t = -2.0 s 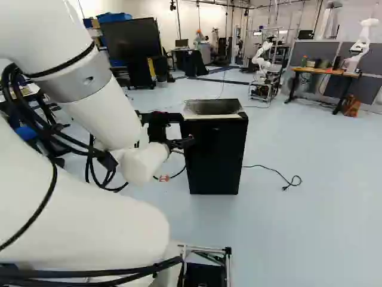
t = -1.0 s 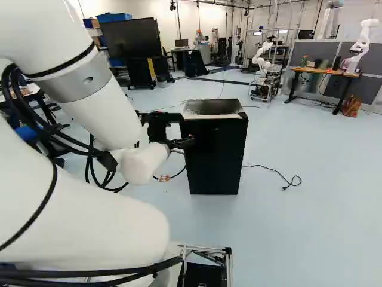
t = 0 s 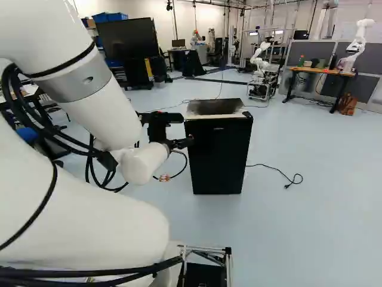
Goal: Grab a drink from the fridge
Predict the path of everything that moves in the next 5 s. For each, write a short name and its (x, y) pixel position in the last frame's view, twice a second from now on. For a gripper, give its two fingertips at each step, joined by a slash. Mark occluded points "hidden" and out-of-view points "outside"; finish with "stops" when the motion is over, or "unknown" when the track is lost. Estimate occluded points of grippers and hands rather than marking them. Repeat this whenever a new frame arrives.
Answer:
robot's right gripper: (165, 135)/(191, 136) (165, 135)/(191, 136) (165, 135)/(191, 136) (164, 135)/(190, 136) (164, 131)/(190, 133) (166, 127)/(190, 130) (167, 124)/(190, 129) (169, 122)/(190, 127) (171, 120)/(190, 126) (176, 124)/(193, 131) (179, 126)/(195, 134)

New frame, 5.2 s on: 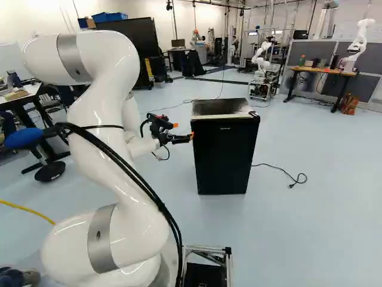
black mini fridge door: (224, 155) (224, 155) (224, 155) (224, 155) (224, 155) (224, 155) (225, 155) (225, 158) (227, 163) (228, 166) (229, 167)
robot's right gripper: (180, 125)/(195, 134) (182, 124)/(197, 132) (184, 122)/(199, 131) (187, 122)/(202, 131) (190, 121)/(204, 131) (192, 121)/(206, 130) (194, 121)/(208, 131) (196, 123)/(210, 134) (197, 128)/(211, 139) (197, 134)/(212, 145) (197, 137)/(213, 149)

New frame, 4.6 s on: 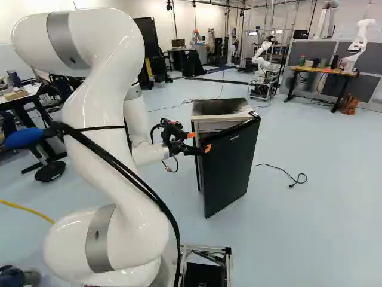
black mini fridge door: (229, 167) (229, 167) (229, 168) (230, 169) (233, 171) (236, 174) (241, 178) (248, 180) (255, 181) (261, 181) (265, 181)
robot's right gripper: (197, 135)/(213, 146) (198, 137)/(213, 149) (200, 139)/(216, 151) (205, 142)/(220, 156) (211, 146)/(226, 161) (224, 153)/(237, 171) (238, 159)/(249, 182) (252, 163)/(261, 189) (264, 164)/(272, 191) (273, 163)/(279, 191) (281, 163)/(286, 191)

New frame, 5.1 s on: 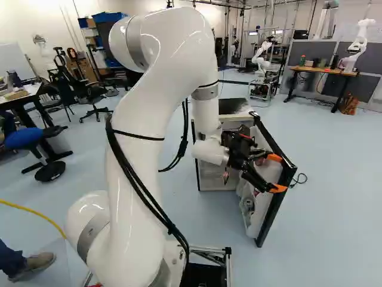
black mini fridge door: (266, 181) (270, 181) (274, 180) stops
robot's right gripper: (282, 163)/(287, 191) (290, 162)/(293, 190) (297, 161)/(300, 189) (302, 160)/(304, 189) (294, 160)/(300, 188) (277, 153)/(291, 178) (256, 148)/(276, 167) (237, 143)/(259, 157) (223, 140)/(246, 149) (213, 140)/(235, 145) (210, 141)/(231, 144)

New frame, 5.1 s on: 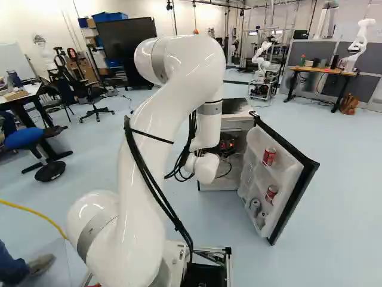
robot's right gripper: (210, 142)/(232, 145) (209, 146)/(230, 149) (207, 149)/(227, 152) (207, 152)/(227, 154) (207, 153)/(226, 155) (208, 153)/(225, 155) (208, 151)/(225, 152) (208, 149)/(226, 149) (209, 147)/(225, 147) (206, 146)/(223, 144) (204, 148)/(220, 145)

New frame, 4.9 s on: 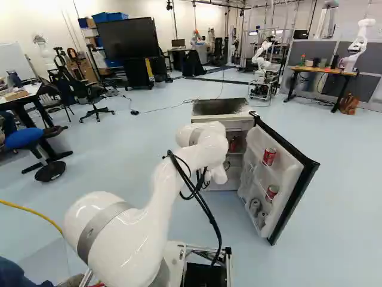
robot's right gripper: (205, 147)/(220, 145) (203, 148)/(219, 145) (204, 148)/(219, 144) (204, 149)/(219, 145) (207, 146)/(214, 145) (208, 145)/(213, 144) (208, 144)/(213, 143) (208, 145)/(213, 144) stops

